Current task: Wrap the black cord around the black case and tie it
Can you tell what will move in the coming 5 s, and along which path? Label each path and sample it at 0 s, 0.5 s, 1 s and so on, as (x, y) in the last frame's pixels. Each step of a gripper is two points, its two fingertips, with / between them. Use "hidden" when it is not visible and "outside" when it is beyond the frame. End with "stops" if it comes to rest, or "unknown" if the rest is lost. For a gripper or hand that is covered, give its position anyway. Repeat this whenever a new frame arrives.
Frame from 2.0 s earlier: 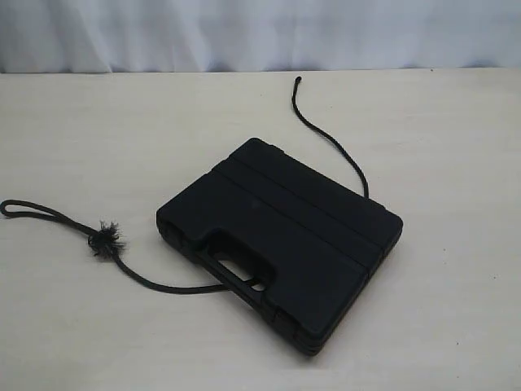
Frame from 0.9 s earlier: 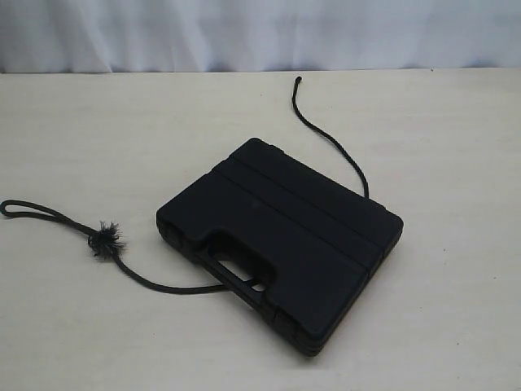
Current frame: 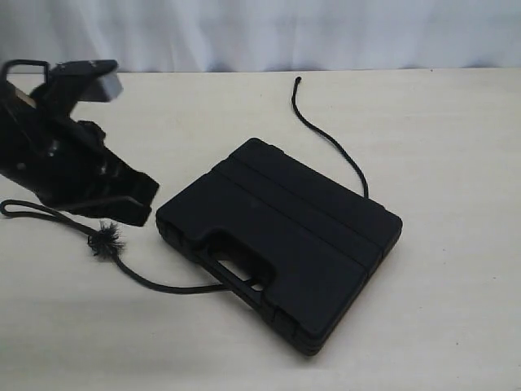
black plastic case: (279, 242) (279, 242) (295, 239) (299, 239) (300, 239) (295, 243) (282, 251) (237, 218) (229, 214) stops
black cord with loop: (195, 218) (195, 218) (199, 217) (201, 217) (202, 217) (204, 223) (211, 237) (208, 228) stops
robot's left gripper: (141, 212)/(141, 212) (195, 261)/(195, 261) (210, 238)/(211, 238) (183, 225)/(183, 225) (195, 237)/(233, 241) (215, 257)/(245, 253) (214, 223)/(227, 222) (170, 193)/(184, 190) (170, 174)/(187, 172) stops
robot's right gripper: outside outside outside outside outside outside outside (445, 117)/(448, 115) (345, 128)/(349, 125) (267, 291)/(298, 212) (223, 332)/(251, 266)

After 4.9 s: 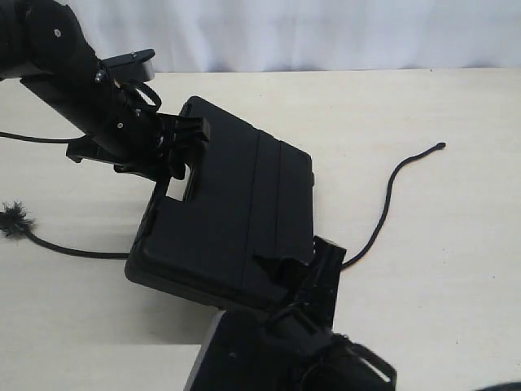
black plastic case: (229, 214) (229, 214) (229, 214) (229, 214) (229, 214) (229, 214) (226, 214) (223, 214) (235, 204) (218, 204) (221, 203)
robot's left gripper: (170, 175)/(186, 173) (170, 175)/(186, 173) (170, 175)/(186, 173) (170, 175)/(186, 173) (170, 176)/(186, 174) (170, 174)/(187, 173) (80, 93)/(111, 113) (3, 139)/(40, 157) outside outside/(22, 218) outside/(5, 139)
robot's right gripper: (228, 327)/(258, 261) (218, 346)/(247, 277) (187, 359)/(229, 264) (178, 316)/(224, 246) (196, 271)/(227, 227) (197, 270)/(227, 226) (201, 259)/(237, 217) (212, 276)/(263, 236) (233, 269)/(282, 240) (213, 273)/(258, 238) (216, 275)/(261, 241)

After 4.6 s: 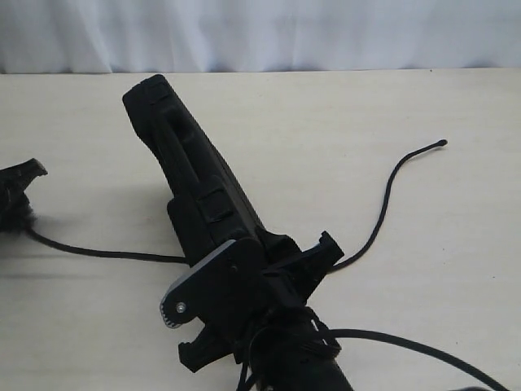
black plastic case: (213, 205) (223, 203) (233, 200) (239, 198) (229, 197) (229, 198) (230, 200) (230, 200) (230, 200) (230, 200) (217, 226)
black cord with loop: (208, 230) (219, 225) (229, 220) (244, 214) (274, 198) stops
robot's left gripper: (2, 232)/(30, 213) (26, 152)/(32, 158) (40, 232)/(36, 243) (133, 170)/(131, 180) (187, 157)/(188, 167) (187, 157)/(188, 167) (187, 159)/(187, 169) (187, 159)/(187, 169) (187, 159)/(187, 169) (186, 156)/(186, 177) (158, 147)/(155, 205)
robot's right gripper: (212, 273)/(258, 239) (221, 275)/(268, 243) (243, 270)/(292, 245) (242, 271)/(291, 246) (222, 304)/(284, 266) (230, 354)/(301, 297) (271, 332)/(350, 273) (325, 125)/(406, 122) (278, 131)/(328, 147) (289, 133)/(293, 135) (290, 130)/(294, 131)

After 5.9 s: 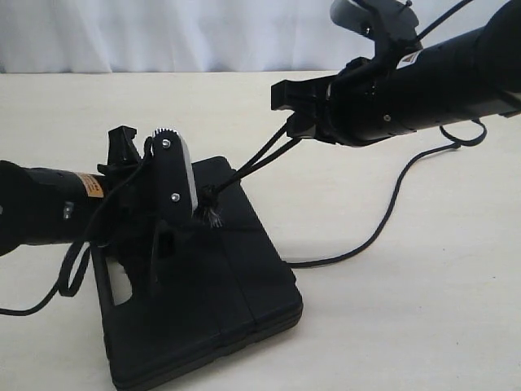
black cord with loop: (272, 209) (272, 209) (272, 209) (272, 209) (274, 208) (277, 208) (279, 210) (280, 210) (279, 216) (278, 220) (278, 222)
robot's left gripper: (184, 187)/(193, 235) (187, 178)/(198, 207) (207, 172)/(220, 209) (216, 187)/(221, 201) (219, 197)/(222, 206) (230, 194)/(232, 204) (233, 198)/(234, 208) stops
robot's right gripper: (290, 129)/(294, 129) (290, 132)/(293, 132) (289, 135)/(293, 135) (289, 137)/(293, 137) (319, 117)/(362, 123) (362, 128)/(397, 131) (324, 137)/(336, 140) (323, 145)/(346, 148) (320, 165)/(324, 166) (297, 176)/(301, 177) (281, 197)/(315, 198)

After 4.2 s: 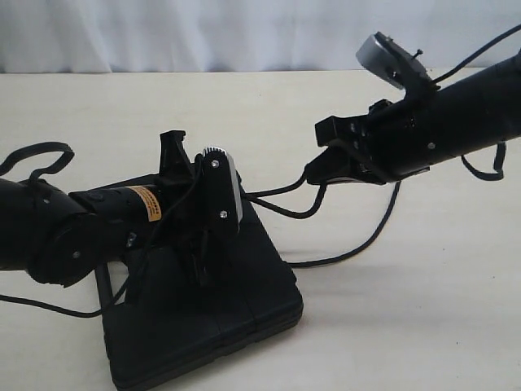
robot's left gripper: (233, 197)/(235, 207) (233, 196)/(235, 206) (233, 196)/(235, 206) (234, 195)/(236, 205) (234, 195)/(236, 205) (234, 195)/(236, 205) (234, 195)/(236, 205) (232, 194)/(236, 204) (244, 199)/(248, 208) (236, 199)/(240, 207) (232, 199)/(236, 207)
robot's right gripper: (308, 175)/(312, 176) (274, 188)/(285, 189) (305, 181)/(344, 178) (366, 113)/(412, 105) (408, 163)/(449, 163) (401, 156)/(433, 161) (403, 162)/(406, 162) (419, 160)/(422, 160) (383, 186)/(386, 184) (427, 157)/(434, 158) (429, 181)/(454, 186)

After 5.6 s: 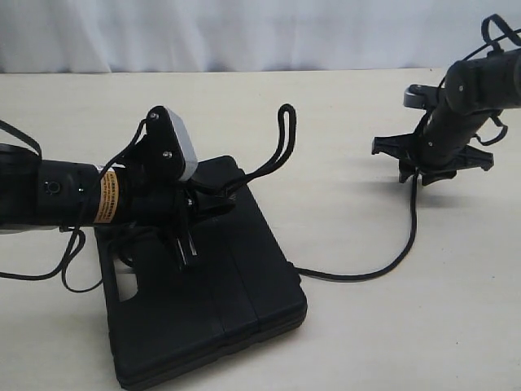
black cord with loop: (269, 216) (269, 217) (264, 227) (257, 235) (251, 234) (251, 231) (251, 231) (251, 227) (251, 216) stops
robot's left gripper: (228, 200)/(231, 208) (228, 200)/(231, 209) (228, 205)/(231, 214) (228, 212)/(230, 222) (243, 230)/(244, 241) (238, 187)/(248, 228) (244, 97)/(272, 131) (291, 108)/(296, 110) (298, 57)/(299, 57) (307, 56)/(308, 56) (307, 77)/(307, 78)
robot's right gripper: (399, 178)/(423, 182) (402, 179)/(422, 182) (399, 171)/(402, 171) (338, 233)/(340, 230) (296, 190)/(299, 187) (304, 171)/(307, 168) (304, 170)/(307, 167) (304, 170)/(307, 167) (338, 200)/(386, 174) (334, 140)/(368, 113) (283, 137)/(307, 116)

